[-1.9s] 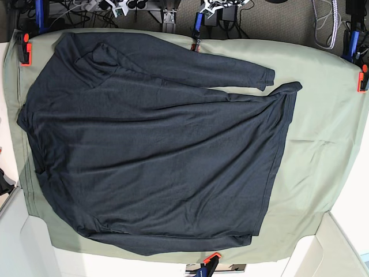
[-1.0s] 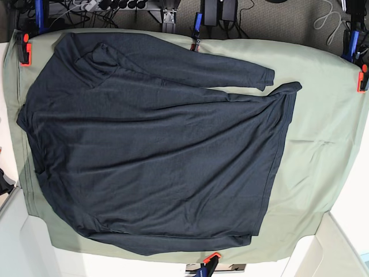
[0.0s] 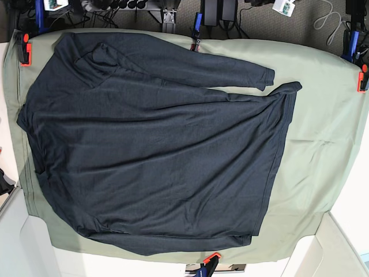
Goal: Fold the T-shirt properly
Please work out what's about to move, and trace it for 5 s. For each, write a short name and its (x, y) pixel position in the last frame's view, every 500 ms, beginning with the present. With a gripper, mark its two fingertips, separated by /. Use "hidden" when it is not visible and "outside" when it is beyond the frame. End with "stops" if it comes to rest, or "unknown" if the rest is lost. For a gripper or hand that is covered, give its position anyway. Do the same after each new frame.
dark long-sleeved T-shirt: (153, 142) (153, 142) (153, 142) (153, 142) (153, 142) (153, 142) (154, 151) (154, 162) (154, 165) stops
robot's left gripper: (247, 5)/(240, 1) (253, 22)/(238, 10) (287, 58)/(269, 45) (269, 78)/(251, 64) (261, 83)/(244, 70) (260, 85)/(241, 73) (261, 77)/(260, 76) (281, 116)/(280, 115) (278, 127)/(262, 117) (302, 115)/(286, 107) (295, 101)/(279, 94)
robot's right gripper: (86, 5)/(72, 9) (42, 41)/(22, 39) (45, 48)/(27, 44) (45, 49)/(27, 45) (52, 46)/(35, 41) (68, 51)/(49, 46) (52, 53)/(52, 53) (43, 99)/(42, 99) (58, 115)/(45, 111) (47, 115)/(28, 110) (38, 96)/(21, 90)

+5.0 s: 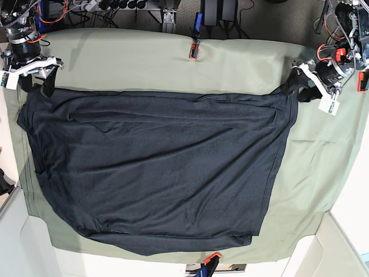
dark long-sleeved T-shirt: (154, 165) (154, 165) (154, 165) (154, 165) (154, 165) (156, 169) (158, 174) (159, 182) stops
robot's left gripper: (295, 101)/(279, 94) (284, 98)/(267, 90) (284, 98)/(267, 90) (290, 100)/(272, 93) (280, 96)/(278, 96) (298, 106)/(296, 105) (296, 127)/(295, 125) (291, 157)/(290, 156) (291, 160)/(276, 152) (309, 165)/(296, 162) (288, 122)/(275, 115)
robot's right gripper: (38, 96)/(21, 90) (25, 93)/(8, 85) (31, 95)/(15, 86) (36, 102)/(21, 93) (33, 99)/(32, 98) (15, 105)/(15, 104) (17, 127)/(17, 127) (27, 150)/(27, 149) (46, 161)/(31, 154) (18, 162)/(4, 150) (24, 120)/(11, 108)

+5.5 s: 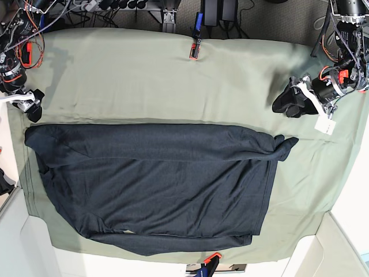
dark long-sleeved T-shirt: (159, 184) (159, 184) (159, 184) (159, 184) (158, 184) (158, 185) (159, 187) (167, 173) (173, 145) (173, 134) (173, 132)
robot's left gripper: (284, 115)/(270, 109) (285, 117)/(271, 110) (280, 113)/(265, 108) (285, 141)/(271, 141) (275, 153)/(261, 154) (251, 156)/(243, 154) (255, 159)/(253, 158) (279, 142)/(277, 141) (299, 108)/(296, 106) (297, 95)/(291, 92) (302, 90)/(290, 84)
robot's right gripper: (28, 119)/(16, 107) (38, 141)/(27, 127) (46, 148)/(34, 135) (50, 149)/(37, 137) (50, 149)/(37, 136) (59, 151)/(45, 140) (58, 148)/(57, 147) (56, 127)/(54, 126) (56, 95)/(54, 95) (58, 80)/(56, 80) (61, 78)/(46, 77)

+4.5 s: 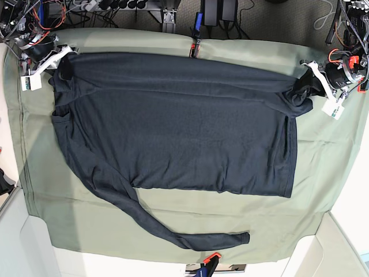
dark long-sleeved T-shirt: (173, 134) (173, 132) (172, 132) (172, 132) (172, 132) (172, 132) (172, 132) (172, 132) (171, 129) (168, 117) (166, 113)
robot's left gripper: (297, 95)/(291, 92) (302, 90)/(290, 84) (321, 102)/(309, 98) (327, 123)/(315, 118) (309, 141)/(296, 133) (310, 186)/(295, 182) (289, 186)/(273, 185) (276, 184)/(275, 184) (286, 188)/(285, 187) (306, 161)/(304, 160) (298, 151)/(297, 151)
robot's right gripper: (58, 80)/(56, 80) (61, 78)/(46, 77) (30, 81)/(16, 78) (18, 128)/(4, 124) (40, 173)/(26, 169) (71, 168)/(58, 164) (71, 167)/(57, 164) (65, 165)/(65, 165) (61, 167)/(60, 167) (43, 139)/(42, 139) (41, 128)/(40, 128)

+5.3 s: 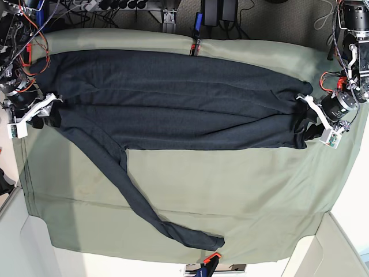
dark long-sleeved T-shirt: (165, 112) (165, 112) (166, 111) (167, 110) (167, 108) (166, 107) (165, 106) (165, 106) (165, 104) stops
robot's left gripper: (300, 139)/(289, 132) (297, 139)/(286, 134) (301, 129)/(284, 120) (335, 151)/(319, 148) (322, 152)/(308, 150) (264, 180)/(246, 169) (206, 183)/(187, 175) (175, 177)/(156, 168) (176, 172)/(175, 171) (212, 148)/(211, 147) (220, 119)/(208, 100)
robot's right gripper: (49, 129)/(34, 128) (73, 187)/(57, 185) (117, 181)/(101, 183) (124, 188)/(124, 188) (136, 138)/(135, 139) (137, 126)/(118, 135) (66, 141)/(47, 140) (59, 129)/(41, 127) stops

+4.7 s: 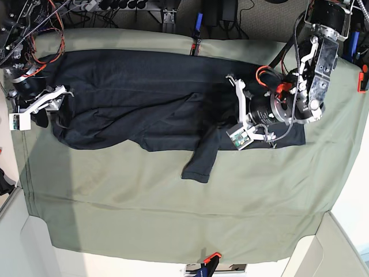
robot's left gripper: (212, 122)/(212, 121) (224, 158)/(210, 139) (213, 175)/(198, 165) (197, 167)/(197, 166) (228, 169)/(227, 169) (288, 127)/(284, 125) (326, 138)/(309, 136) (327, 123)/(312, 122) (322, 147)/(307, 145) (305, 144)/(291, 142) (310, 148)/(307, 147)
robot's right gripper: (57, 129)/(39, 127) (57, 128)/(39, 126) (58, 124)/(40, 122) (58, 122)/(40, 120) (58, 123)/(40, 121) (57, 125)/(39, 123) (57, 124)/(39, 122) (39, 132)/(21, 128) (55, 148)/(39, 144) (64, 145)/(51, 143) (58, 137)/(57, 137)

